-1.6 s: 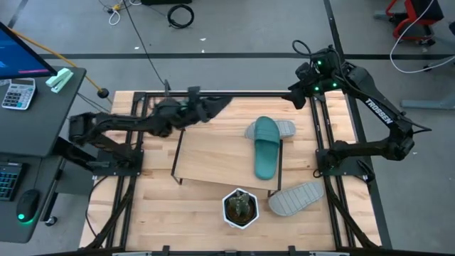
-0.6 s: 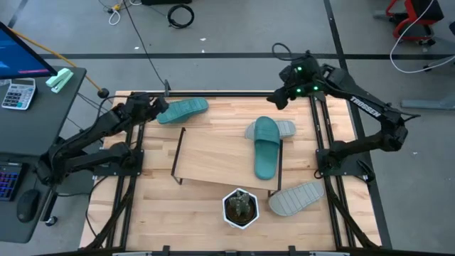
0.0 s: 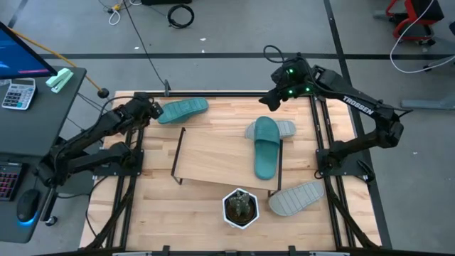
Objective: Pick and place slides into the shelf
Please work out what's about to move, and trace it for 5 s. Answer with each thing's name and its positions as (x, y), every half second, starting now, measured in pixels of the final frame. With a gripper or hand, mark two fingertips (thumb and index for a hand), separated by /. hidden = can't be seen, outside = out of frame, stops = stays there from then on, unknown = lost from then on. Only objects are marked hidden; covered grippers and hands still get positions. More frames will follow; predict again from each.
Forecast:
teal slide sandal: (183, 110) (183, 111) (184, 110) (186, 109) (186, 109) (186, 109) (186, 109) (186, 109) (187, 108) (190, 107) (193, 99)
robot's left gripper: (150, 118)/(158, 113) (155, 123)/(161, 116) (159, 124)/(163, 116) (162, 120)/(165, 112) (161, 117)/(164, 110) (162, 119)/(166, 112) (161, 119)/(164, 111) (160, 119)/(163, 112) (164, 119)/(166, 113) (167, 115)/(167, 113) (175, 105)/(175, 103)

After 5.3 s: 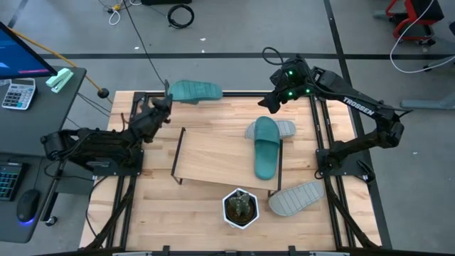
teal slide sandal: (195, 92) (190, 78) (198, 67) (212, 62) (215, 61) (232, 91) (204, 119) (192, 139) (189, 146) (202, 125) (203, 108)
hand on the left: outside outside outside outside outside outside outside outside outside (95, 3)/(92, 5) (142, 7)/(140, 9)
robot's left gripper: (173, 96)/(172, 94) (164, 85)/(163, 85) (171, 74)/(170, 73) (183, 58)/(182, 57) (184, 56)/(184, 56) (200, 80)/(199, 81) (163, 99)/(161, 102) (150, 114)/(148, 118) (144, 118)/(142, 122) (162, 101)/(161, 105) (163, 87)/(162, 91)
robot's right gripper: (258, 104)/(264, 98) (254, 103)/(257, 97) (252, 88)/(257, 73) (253, 88)/(258, 72) (241, 89)/(245, 72) (264, 65)/(276, 46) (273, 92)/(273, 80) (244, 99)/(240, 93) (230, 124)/(219, 122) (230, 133)/(218, 132) (253, 107)/(240, 99)

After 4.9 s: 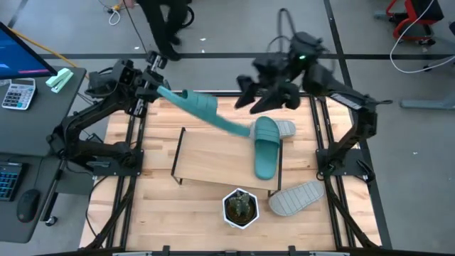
teal slide sandal: (203, 110) (202, 100) (198, 90) (198, 88) (199, 86) (223, 76) (245, 62) (247, 59) (243, 63) (240, 67) (239, 71)
hand on the left: (133, 6)/(130, 9) (181, 10)/(178, 13) (213, 31)/(210, 33) (236, 28)/(233, 30) (259, 25)/(257, 27) (270, 27)/(267, 29) (273, 38)/(269, 41) (273, 40)/(269, 43) (271, 35)/(267, 37) (269, 31)/(266, 32) outside
hand on the right: outside outside (272, 2)/(275, 5) (297, 21)/(300, 24) (322, 40)/(325, 42) (340, 51)/(343, 53) (346, 43)/(349, 45) (347, 39)/(349, 42) (346, 44)/(349, 46) (339, 48)/(342, 50) (308, 50)/(311, 53)
robot's left gripper: (164, 90)/(162, 93) (161, 82)/(160, 85) (156, 72)/(155, 76) (158, 70)/(157, 74) (158, 68)/(157, 72) (163, 56)/(158, 68) (190, 46)/(190, 48) (192, 49)/(193, 46) (208, 62)/(209, 58) (210, 60)/(211, 54) (215, 67)/(216, 58)
robot's right gripper: (252, 111)/(237, 106) (252, 110)/(250, 94) (255, 106)/(254, 88) (244, 114)/(241, 92) (226, 113)/(225, 101) (248, 94)/(248, 90) (267, 82)/(268, 78) (271, 76)/(271, 72) (262, 78)/(262, 74) (260, 80)/(261, 76) (260, 81)/(260, 78)

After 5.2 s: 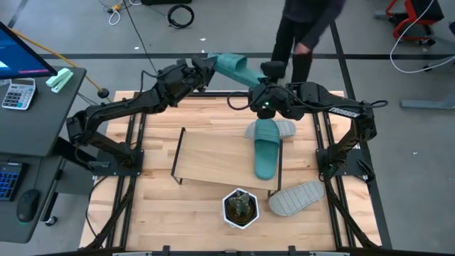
teal slide sandal: (239, 72) (237, 73) (236, 72) (233, 77) (231, 84) (233, 94) (233, 100) (235, 110) (239, 118) (240, 128) (241, 133)
hand on the right: (296, 51)/(299, 54) (259, 28)/(262, 30) outside outside outside outside outside outside outside outside outside
robot's left gripper: (217, 67)/(219, 58) (219, 64)/(219, 56) (218, 60)/(219, 58) (216, 54)/(216, 52) (221, 65)/(221, 65) (226, 74)/(226, 73) (227, 78)/(228, 77) (229, 87)/(230, 87) (235, 97)/(236, 96) (238, 106)/(239, 105) (238, 110)/(239, 110)
robot's right gripper: (258, 84)/(259, 80) (254, 90)/(255, 86) (253, 95)/(255, 85) (272, 86)/(276, 74) (294, 86)/(302, 76) (290, 90)/(297, 80) (289, 92)/(296, 83) stops

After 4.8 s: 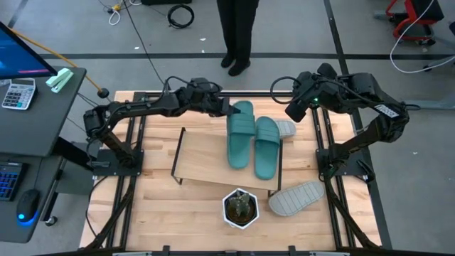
robot's left gripper: (238, 111)/(240, 111) (238, 112)/(240, 111) (239, 115)/(240, 114) (240, 116)/(241, 116) (239, 118)/(240, 117) (238, 118)/(240, 117) (238, 118)/(241, 117) (237, 118)/(242, 116) (236, 118)/(241, 117) (236, 118)/(242, 118) (229, 120)/(238, 120)

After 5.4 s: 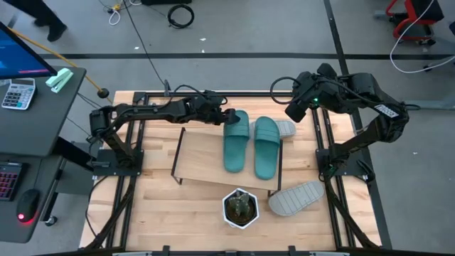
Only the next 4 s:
robot's left gripper: (231, 120)/(240, 120) (237, 118)/(246, 116) (234, 118)/(243, 117) (229, 112)/(237, 110) (220, 109)/(221, 110) (215, 135)/(215, 135) (221, 138)/(221, 138) (223, 142)/(223, 142) (227, 140)/(227, 140)

